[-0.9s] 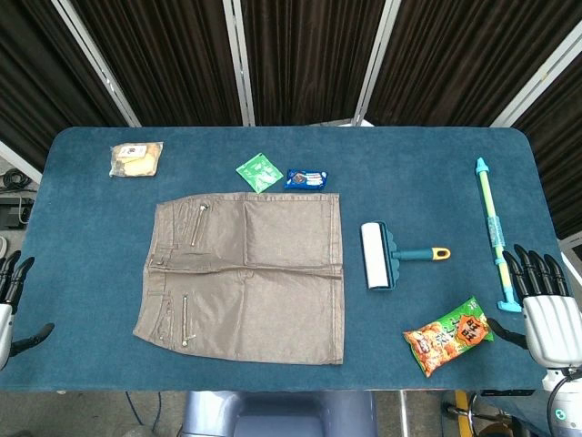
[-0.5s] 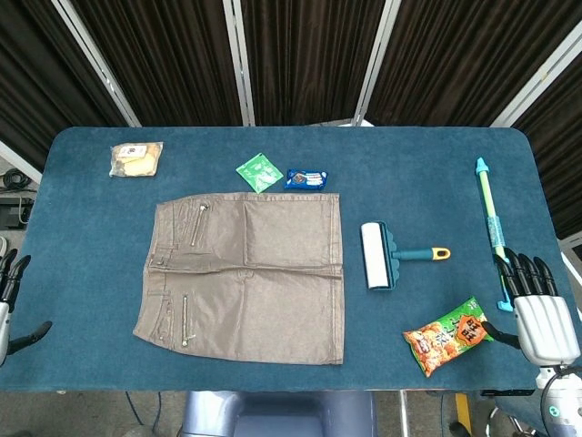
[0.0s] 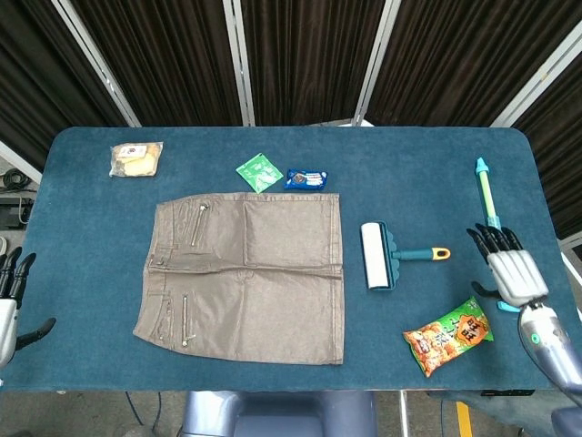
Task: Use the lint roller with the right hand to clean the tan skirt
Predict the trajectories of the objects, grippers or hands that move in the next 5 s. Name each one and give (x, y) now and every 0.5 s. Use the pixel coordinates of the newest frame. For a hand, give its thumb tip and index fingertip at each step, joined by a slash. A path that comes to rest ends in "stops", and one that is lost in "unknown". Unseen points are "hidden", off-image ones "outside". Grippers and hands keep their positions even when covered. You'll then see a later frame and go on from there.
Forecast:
teal lint roller: (393, 255) (393, 255) (393, 255) (393, 254) (389, 249) (366, 250) (307, 278) (266, 312) (295, 290) (334, 264) (302, 293)
right robot hand: (473, 283)/(467, 229) (439, 279)/(424, 232) (422, 267)/(405, 229) (416, 263)/(401, 236) (412, 256)/(400, 237) (389, 253)/(379, 239) (325, 273)/(316, 259) (278, 302)/(271, 290) (307, 282)/(299, 270) (347, 258)/(340, 246) (313, 285)/(305, 273)

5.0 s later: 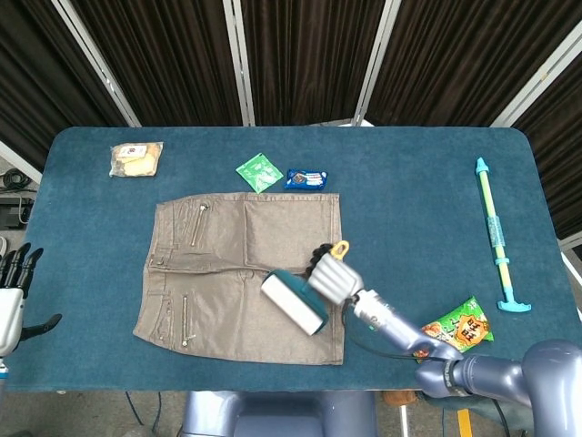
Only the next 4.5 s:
teal lint roller: (305, 291) (270, 324) (314, 281) (330, 273) (291, 306) (295, 300) (351, 262) (376, 252) (393, 246) (393, 246)
right robot hand: (316, 283)/(307, 271) (278, 311)/(271, 301) (325, 272)/(318, 260) (342, 264)/(334, 252) (300, 295)/(292, 283) (305, 290)/(297, 279) (364, 255)/(356, 240) (389, 248)/(383, 221) (425, 258)/(418, 213) (464, 285)/(453, 224)

